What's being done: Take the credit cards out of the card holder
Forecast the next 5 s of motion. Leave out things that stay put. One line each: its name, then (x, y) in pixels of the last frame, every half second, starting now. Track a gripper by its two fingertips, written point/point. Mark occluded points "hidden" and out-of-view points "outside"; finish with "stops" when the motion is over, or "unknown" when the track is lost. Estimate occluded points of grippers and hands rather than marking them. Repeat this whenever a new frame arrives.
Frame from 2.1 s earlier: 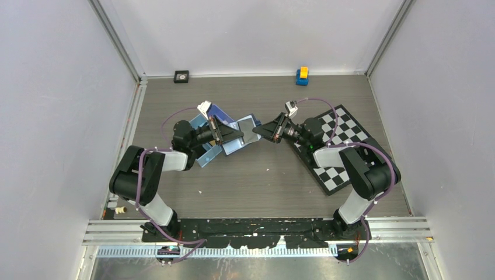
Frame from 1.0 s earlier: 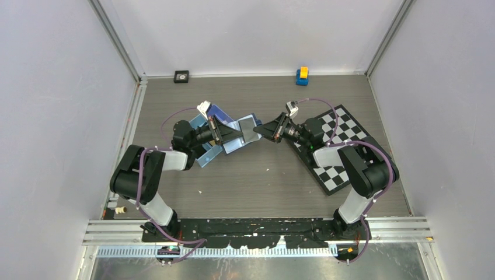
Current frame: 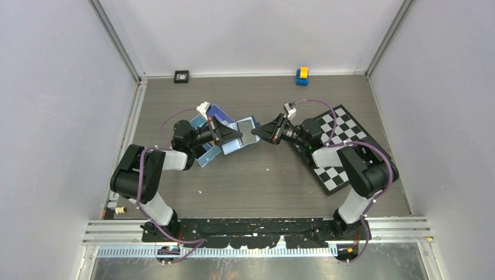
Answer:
blue card holder: (240, 135) (241, 135) (242, 134) (244, 133) (248, 131) (252, 130) (259, 131) (267, 131) stops
dark grey card: (247, 132) (247, 132) (247, 131) (246, 130) (245, 130) (240, 129) (222, 130) (203, 130) (195, 136) (194, 146) (196, 148)
robot's left gripper: (242, 134)/(242, 134) (242, 133)/(242, 133) (242, 133)/(242, 133) (242, 132)/(242, 132) (241, 132)/(241, 132) (238, 132)/(238, 132) (225, 133)/(225, 133) (201, 133)/(202, 133) (190, 141)/(191, 140) (191, 146)/(192, 146) (186, 145)/(194, 135)
robot's right gripper: (252, 130)/(253, 132) (254, 130)/(254, 130) (254, 129)/(254, 130) (255, 128)/(255, 128) (258, 127)/(258, 127) (268, 126)/(268, 127) (278, 125)/(278, 125) (282, 129)/(282, 130) stops

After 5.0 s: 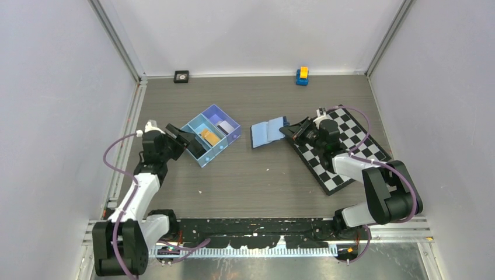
blue card holder: (269, 132) (256, 127) (247, 131) (241, 134) (237, 138) (233, 142) (233, 144) stops
robot's left gripper: (186, 145)/(194, 135) (203, 140)/(213, 132) (224, 141)/(231, 135) (233, 137)/(233, 136) (230, 141)/(230, 141) (230, 140)/(230, 140) (233, 139)/(233, 139) (233, 144)/(240, 138) (232, 144)/(241, 140) (234, 144)/(237, 142) (232, 142)/(236, 140)
robot's right gripper: (281, 129)/(282, 130) (271, 124)/(271, 125) (265, 126)/(265, 126) (248, 136)/(248, 137) (249, 142)/(252, 143) (249, 144)/(251, 145) (244, 148)/(246, 148) (243, 151)/(244, 151) (240, 152)/(241, 152) (238, 154)/(241, 153) (240, 150)/(246, 149)

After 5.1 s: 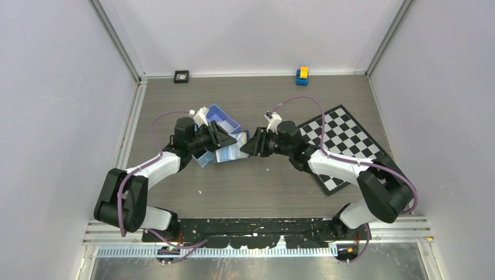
robot's left gripper: (232, 142)/(236, 140) (231, 142)/(235, 140) (232, 141)/(235, 139) (233, 140)/(236, 138) (235, 141)/(238, 139) (235, 143)/(238, 141) (236, 144)/(239, 142) (238, 141)/(241, 140) (233, 143)/(243, 139) (235, 144)/(245, 142) (238, 147)/(251, 146)

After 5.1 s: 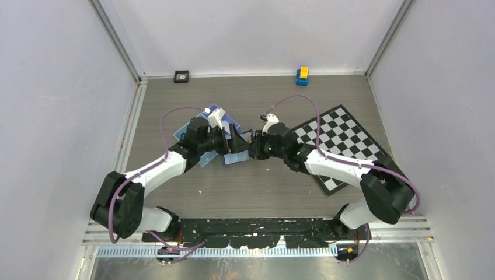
blue card holder: (237, 148) (242, 147) (242, 144) (243, 142) (245, 142) (247, 141) stops
silver card with black stripe: hidden (243, 146) (242, 144) (241, 141) (243, 141) (245, 140) (245, 139) stops
robot's left gripper: (238, 147)/(251, 146) (234, 146)/(243, 144) (234, 142)/(237, 141) (233, 140)/(234, 140) (235, 141)/(236, 141) (240, 139)/(240, 139) (242, 136)/(242, 136) stops
robot's right gripper: (245, 152)/(246, 151) (252, 150)/(253, 150) (249, 147)/(250, 147) (256, 138)/(263, 139) (256, 136)/(262, 136) (247, 143)/(250, 144) (248, 137)/(250, 137) (247, 136)/(248, 136) (249, 134)/(249, 134) (252, 132)/(252, 132) (253, 132)/(253, 132)

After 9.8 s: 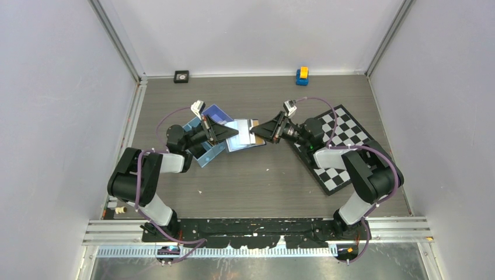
blue card holder: (245, 135) (244, 135) (233, 131) (218, 128) (203, 128) (197, 124) (196, 118) (198, 116) (204, 116) stops
silver card with black stripe: (247, 131) (247, 131) (254, 128) (252, 134) (229, 143) (218, 139) (221, 125) (225, 121) (225, 125) stops
robot's left gripper: (238, 131)/(238, 131) (237, 131)/(236, 131) (229, 129)/(229, 129) (212, 127)/(212, 127) (190, 129)/(190, 129) (193, 125)/(194, 124) (190, 116)/(190, 116) (189, 117)/(189, 117) (192, 117)/(193, 117) (222, 122)/(222, 121) (219, 121)/(220, 121)
robot's right gripper: (251, 129)/(252, 131) (251, 130)/(251, 130) (258, 126)/(258, 126) (254, 134)/(254, 134) (232, 145)/(232, 145) (214, 142)/(214, 142) (227, 117)/(228, 117) (227, 124)/(227, 124) (231, 127)/(241, 125) (251, 135)/(267, 135) (259, 131)/(274, 132)

